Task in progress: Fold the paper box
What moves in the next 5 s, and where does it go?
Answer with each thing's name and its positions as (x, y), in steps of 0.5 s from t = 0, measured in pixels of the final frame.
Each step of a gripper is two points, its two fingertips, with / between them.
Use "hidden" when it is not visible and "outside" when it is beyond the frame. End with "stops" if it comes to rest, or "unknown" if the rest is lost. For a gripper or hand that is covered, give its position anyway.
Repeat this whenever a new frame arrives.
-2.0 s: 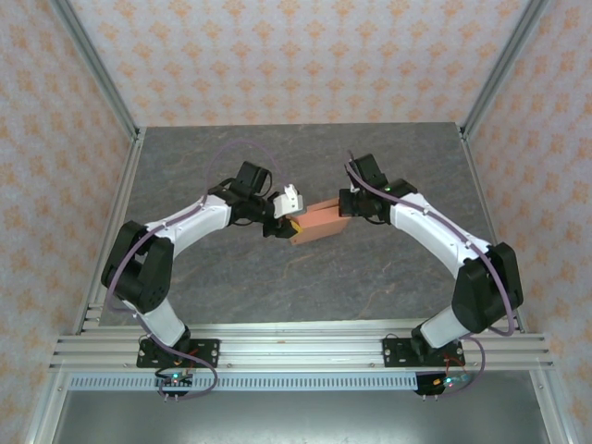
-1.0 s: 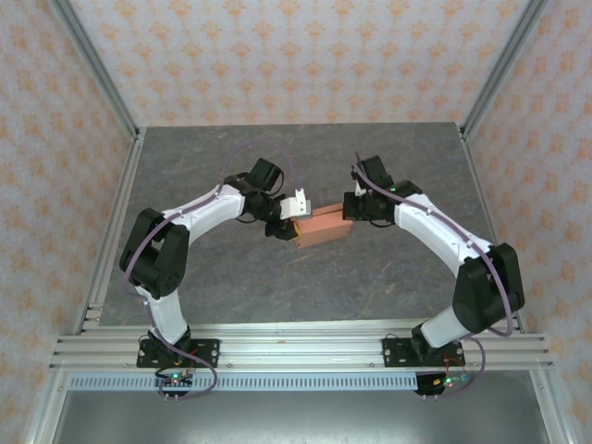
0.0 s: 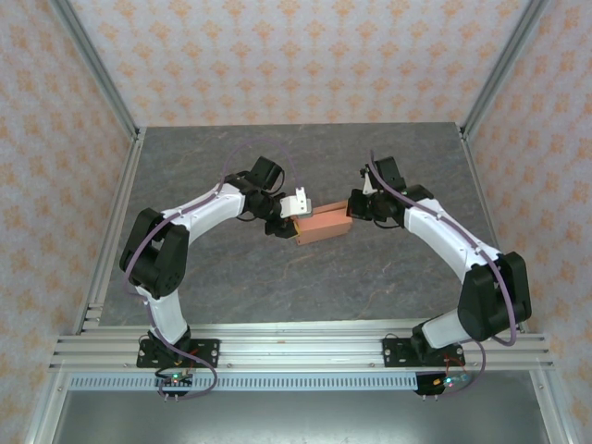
salmon pink paper box: (322, 223) (323, 222) (324, 221) (321, 216) (316, 211) (311, 213) (308, 216) stops
robot's left gripper: (296, 222)/(297, 231) (298, 221)/(298, 230) (298, 220)/(299, 229) (298, 218)/(299, 227) (291, 212)/(293, 221) (287, 216)/(288, 224) (283, 219)/(283, 226) (283, 220)/(283, 225) (283, 221)/(283, 224) (283, 221)/(283, 224) (281, 216)/(283, 227)
robot's right gripper: (352, 208)/(352, 208) (353, 208)/(353, 208) (354, 206)/(354, 207) (355, 204)/(356, 204) (366, 199)/(366, 199) (355, 197)/(367, 195) (339, 204)/(348, 194) (336, 202)/(344, 192) (330, 192)/(335, 183) (328, 191)/(328, 190) (328, 191)/(328, 191)

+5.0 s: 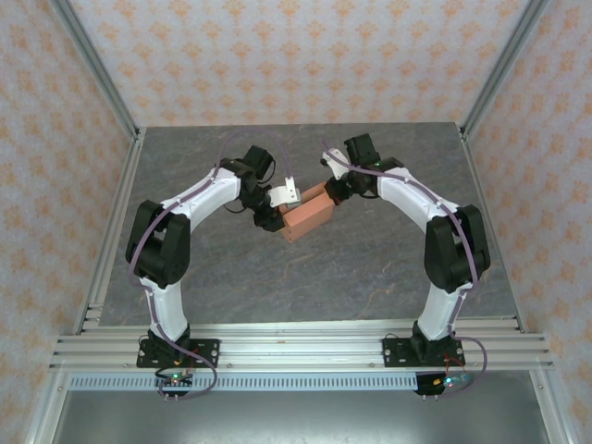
robot's right gripper: (328, 191)/(328, 191) (327, 191)/(327, 191) (327, 190)/(327, 190) (328, 191)/(328, 191) (331, 192)/(331, 192) (332, 194)/(332, 194) (335, 196)/(335, 196) stops

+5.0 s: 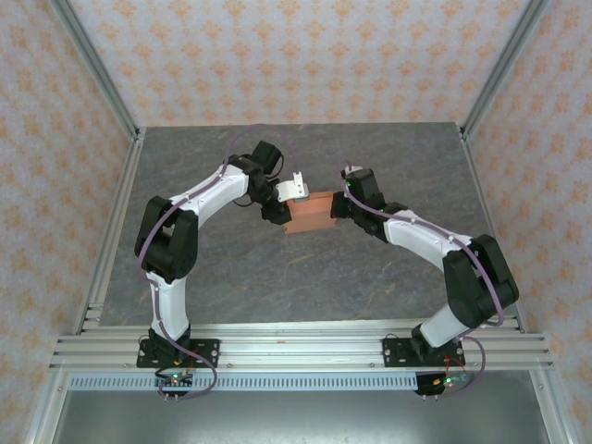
robot's left gripper: (287, 208)/(289, 218) (281, 202)/(286, 218) (278, 198)/(284, 216) (271, 190)/(277, 203) (277, 190)/(279, 194) (279, 191)/(279, 191) stops

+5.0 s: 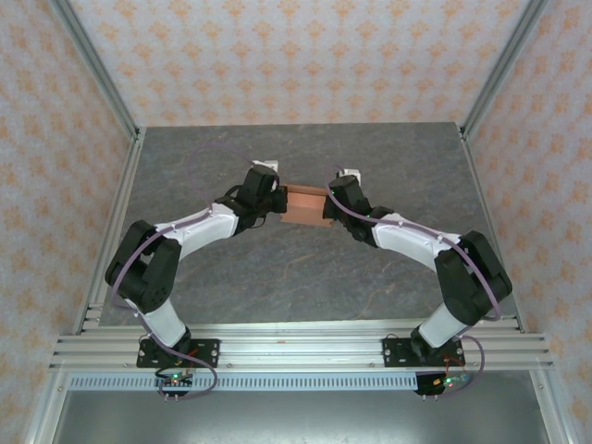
robot's left gripper: (282, 194)/(282, 194) (279, 195)/(284, 195) (274, 198)/(288, 198) (266, 195)/(286, 193) (270, 180)/(286, 174) (276, 188)/(285, 184) (280, 188)/(285, 184) (280, 189)/(284, 186) stops

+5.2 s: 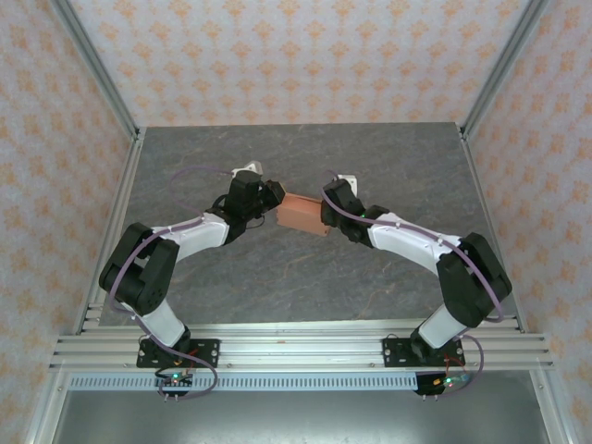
robot's left gripper: (280, 191)/(282, 190) (279, 191)/(281, 191) (282, 194)/(284, 194) (282, 195)/(284, 194) (282, 196)/(283, 195) (281, 197)/(283, 197) (281, 200)/(283, 199) (280, 202)/(282, 201) (279, 203)/(281, 202) (273, 208)/(282, 205) (277, 208)/(282, 206)
robot's right gripper: (328, 208)/(343, 208) (320, 211)/(339, 210) (316, 210)/(336, 209) (334, 194)/(354, 198) (331, 208)/(344, 214) (331, 209)/(339, 214) stops

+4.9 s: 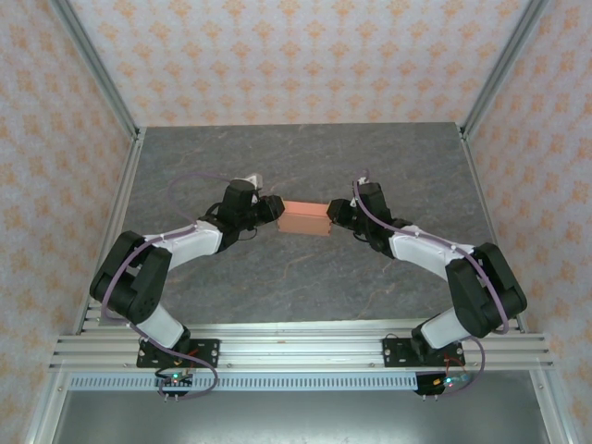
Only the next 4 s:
salmon pink paper box: (304, 217) (305, 217) (306, 228) (308, 240) (309, 244) (308, 244) (310, 233) (309, 213) (308, 222)
robot's left gripper: (276, 208)/(282, 206) (279, 209)/(281, 208) (278, 223)/(285, 220) (275, 235)/(284, 233) (269, 239)/(287, 235) (275, 245)/(291, 239) (281, 231)/(292, 228) (281, 217)/(294, 215) (257, 225)/(279, 222)
robot's right gripper: (331, 208)/(335, 210) (332, 211)/(334, 212) (333, 216)/(336, 217) (332, 230)/(340, 231) (333, 231)/(348, 235) (328, 232)/(343, 236) (327, 223)/(336, 225) (328, 213)/(337, 213) (348, 217)/(367, 218)

